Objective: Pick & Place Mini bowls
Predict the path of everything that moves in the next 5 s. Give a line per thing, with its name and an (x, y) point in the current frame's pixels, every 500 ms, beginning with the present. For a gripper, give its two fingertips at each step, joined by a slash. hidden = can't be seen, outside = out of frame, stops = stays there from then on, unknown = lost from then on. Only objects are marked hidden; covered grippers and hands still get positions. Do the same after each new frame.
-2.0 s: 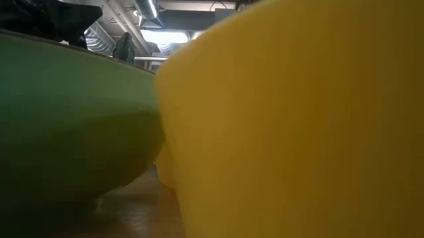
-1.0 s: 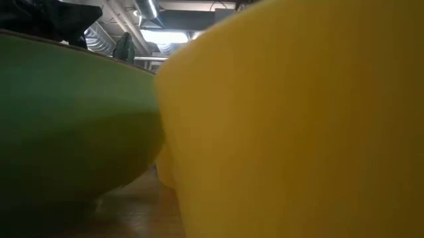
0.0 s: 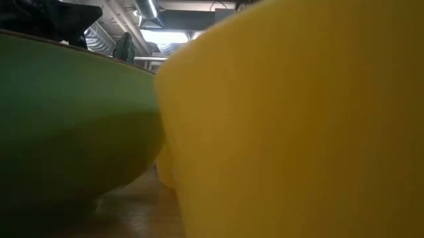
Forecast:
robot's left gripper: (100, 10)/(100, 10) (100, 10)/(100, 10) (100, 10)/(100, 9) (100, 10)/(100, 10) (100, 8)/(99, 8) (101, 6)/(101, 6) outside (140, 12)/(140, 11) (141, 37)/(142, 35) (65, 58)/(59, 46) (97, 72)/(100, 68)
robot's right gripper: (369, 42)/(364, 45) (369, 42)/(364, 45) (369, 42)/(364, 45) (369, 42)/(364, 45) (365, 45)/(360, 47) (361, 45)/(357, 47) (342, 50)/(339, 52) (342, 47)/(339, 48) (342, 56)/(340, 57) stops

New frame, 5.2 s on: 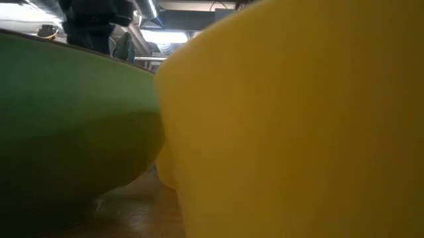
small light green bowl: hidden hidden hidden hidden hidden hidden hidden (139, 27) (144, 9) hidden hidden
robot's left gripper: (105, 79)/(108, 75) (127, 94)/(129, 91) (128, 120)/(128, 120) (127, 135)/(127, 137) (127, 141)/(126, 143) (130, 118)/(130, 118) (132, 67)/(132, 67) (131, 23)/(131, 23) (136, 17)/(136, 17) outside outside

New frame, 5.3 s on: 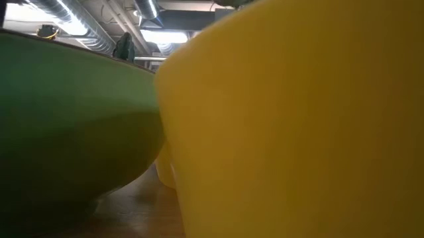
robot's left gripper: outside (221, 48)/(222, 47) (210, 103)/(210, 103) (203, 111)/(203, 111) (212, 103)/(213, 103) (202, 102)/(202, 102) (198, 120)/(198, 120) (197, 125)/(197, 125) (198, 122)/(197, 123) (196, 70)/(192, 75) outside
robot's right gripper: (342, 57)/(340, 59) (342, 50)/(339, 53) (342, 46)/(339, 48) (343, 38)/(341, 41) (347, 35)/(344, 38) (347, 35)/(344, 37) (347, 35)/(344, 37) (347, 35)/(344, 38) (350, 34)/(347, 36) (351, 35)/(348, 38) (357, 28)/(353, 31)

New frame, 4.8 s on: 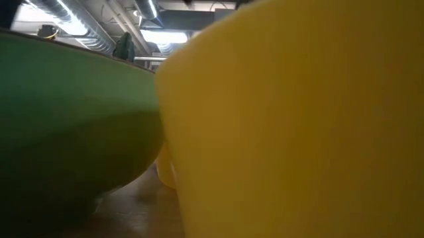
robot's left gripper: outside outside outside outside outside outside (156, 11)/(156, 11) (168, 15)/(168, 15) (166, 19)/(166, 19) (166, 21)/(166, 21) (165, 25)/(165, 25)
robot's right gripper: (359, 35)/(355, 38) (353, 31)/(349, 34) (347, 36)/(344, 38) (362, 31)/(358, 33) (350, 38)/(347, 41) (348, 49)/(345, 51) (367, 34)/(362, 37) (364, 41)/(360, 43) (349, 9)/(349, 10) (279, 13)/(278, 14) (248, 77)/(243, 81)

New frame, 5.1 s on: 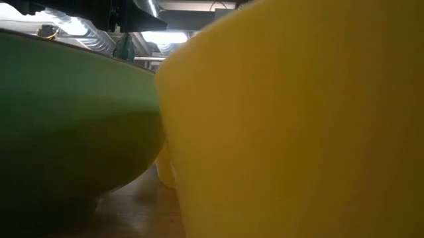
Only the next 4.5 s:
robot's right gripper: (250, 90)/(243, 94) (254, 107)/(247, 107) (258, 116)/(251, 117) (260, 139)/(253, 137) (253, 136)/(252, 136) (246, 123)/(246, 123) (241, 91)/(241, 91) (239, 96)/(239, 96) (244, 95)/(244, 96) (243, 111)/(243, 111)

